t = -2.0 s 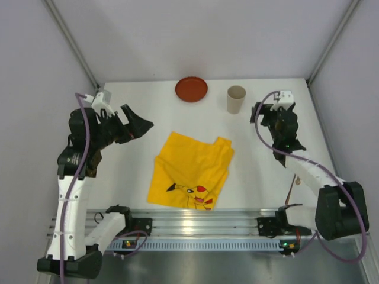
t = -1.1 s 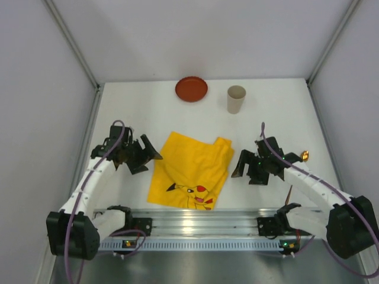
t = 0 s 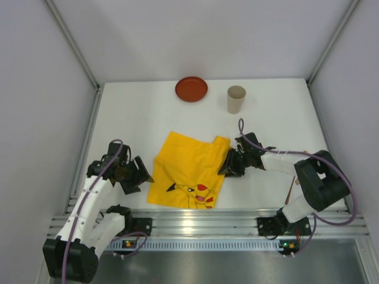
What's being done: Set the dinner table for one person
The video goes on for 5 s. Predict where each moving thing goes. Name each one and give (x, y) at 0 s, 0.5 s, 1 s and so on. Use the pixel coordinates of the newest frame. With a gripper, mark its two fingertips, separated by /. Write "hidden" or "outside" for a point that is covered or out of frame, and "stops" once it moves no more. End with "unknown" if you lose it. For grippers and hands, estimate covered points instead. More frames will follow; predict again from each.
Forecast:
yellow Pikachu placemat: (189, 170) (189, 170) (190, 170) (199, 173) (206, 165) (212, 147) (203, 141) (201, 173) (199, 171) (198, 168) (207, 164)
robot's left gripper: (141, 190)/(153, 181) (141, 194)/(153, 187) (143, 194)/(152, 188) (150, 204)/(163, 198) (173, 208)/(173, 208) (165, 155)/(165, 155) (140, 158)/(140, 158) (136, 195)/(148, 185) (136, 180)/(148, 170) (133, 178)/(145, 169) (137, 176)/(150, 168)
robot's right gripper: (219, 173)/(223, 175) (223, 173)/(225, 174) (221, 171)/(222, 171) (235, 173)/(236, 173) (241, 174)/(241, 174) (257, 145)/(258, 145) (261, 142)/(261, 142) (252, 171)/(265, 177) (248, 156)/(258, 162) (244, 147)/(253, 151) (252, 139)/(260, 144)

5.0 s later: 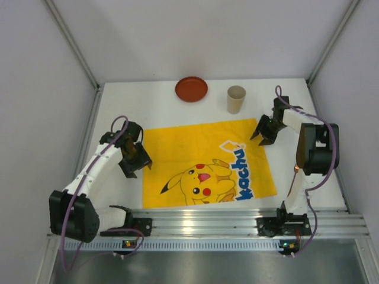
red plate: (191, 89) (191, 89) (191, 89) (191, 89) (192, 89) (198, 90) (202, 106) (216, 147) (206, 161) stops
robot's left gripper: (136, 177)/(149, 169) (149, 157)/(161, 150) (170, 106)/(183, 98) (173, 104)/(185, 94) (175, 98)/(181, 93) (183, 97)/(183, 97) (184, 103)/(184, 103) (192, 151)/(192, 151) (186, 162)/(186, 162) (174, 150)/(183, 149) (156, 158)/(162, 155)
robot's right gripper: (252, 139)/(260, 144) (257, 120)/(266, 126) (259, 143)/(269, 150) (265, 159)/(276, 167) (266, 158)/(277, 167) (266, 158)/(277, 166) (262, 153)/(273, 160) (259, 151)/(269, 157) (259, 158)/(269, 165) (255, 121)/(265, 129) (242, 87)/(251, 94)

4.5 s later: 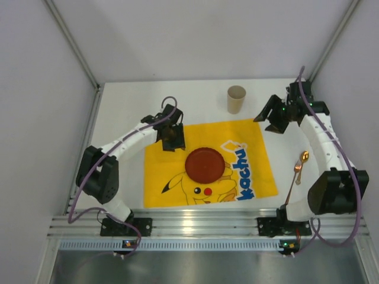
beige cup: (236, 99) (236, 98) (237, 96) (235, 92) (213, 135) (213, 136) (214, 135) (211, 135) (191, 134) (172, 130) (166, 130)
robot's left gripper: (174, 150)/(183, 149) (156, 157)/(162, 155) (157, 150)/(163, 148) (167, 125)/(175, 123) (197, 114)/(206, 114) (200, 122)/(206, 122) (204, 132)/(209, 132) (203, 130)/(203, 130) (161, 129)/(161, 129) (158, 127)/(158, 127) (151, 128)/(162, 126)
robot's right gripper: (254, 121)/(265, 129) (242, 87)/(251, 94) (246, 99)/(247, 100) (244, 96)/(245, 96) (223, 131)/(224, 131) (223, 134)/(224, 134) (224, 133)/(224, 133) (215, 127)/(235, 129) (227, 128)/(249, 131) (228, 133)/(249, 136) (241, 140)/(263, 145)

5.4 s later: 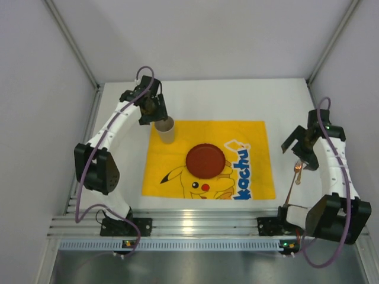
copper fork: (293, 183) (293, 183) (293, 183) (293, 183) (293, 183) (293, 183) (290, 182) (289, 170) (263, 159) (244, 155) (242, 162)
gold spoon: (301, 167) (301, 167) (301, 167) (301, 167) (301, 167) (301, 167) (303, 168) (310, 170) hidden hidden hidden
robot's left gripper: (149, 123)/(164, 120) (153, 140)/(167, 137) (157, 139)/(169, 137) (157, 140)/(170, 138) (158, 142)/(170, 139) (158, 141)/(170, 139) (158, 141)/(170, 139) (157, 141)/(169, 138) (158, 132)/(171, 130) (155, 131)/(170, 127) (152, 130)/(166, 126)
robot's right gripper: (285, 153)/(305, 167) (296, 159)/(309, 172) (293, 176)/(298, 181) (302, 166)/(306, 169) (292, 170)/(297, 175) (293, 171)/(297, 176) (294, 175)/(296, 176) (294, 167)/(295, 167) (281, 127)/(281, 127) (241, 146)/(241, 146) (239, 153)/(244, 153)

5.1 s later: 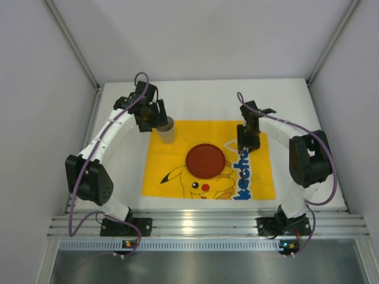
gold spoon: hidden (311, 171) (311, 170) (311, 169) (309, 168) (303, 166) (299, 164) (293, 154) (278, 131) (224, 137) (199, 156)
robot's left gripper: (152, 130)/(167, 126) (161, 133)/(175, 129) (164, 135)/(178, 133) (164, 139)/(177, 136) (165, 134)/(178, 131) (169, 133)/(182, 130) (174, 135)/(187, 133) (175, 135)/(188, 133) (179, 130)/(194, 128) (150, 126)/(171, 118) (124, 140)/(146, 127)
robot's right gripper: (240, 151)/(248, 152) (294, 151)/(302, 155) (317, 171)/(323, 176) (312, 171)/(318, 176) (307, 167)/(313, 172) (301, 160)/(305, 163) (300, 160)/(302, 161) (299, 159)/(300, 159) (283, 127)/(283, 127) (222, 130)/(223, 130) (199, 152)/(199, 152)

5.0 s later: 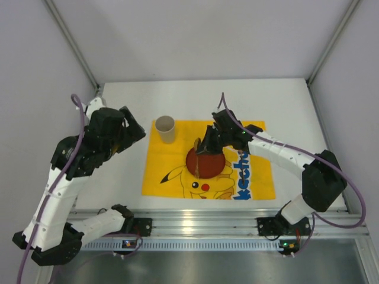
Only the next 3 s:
gold spoon: (197, 158) (176, 161) (166, 161) (168, 169) stops
robot's left gripper: (121, 142)/(142, 129) (121, 155)/(143, 145) (119, 159)/(141, 149) (118, 159)/(140, 149) (121, 159)/(143, 150) (133, 147)/(156, 141) (136, 139)/(158, 134)
robot's right gripper: (196, 153)/(197, 153) (173, 155)/(173, 155) (166, 157)/(166, 157) (166, 162)/(173, 163) (168, 154)/(185, 154) (208, 177)/(228, 171) (245, 175)/(265, 174)

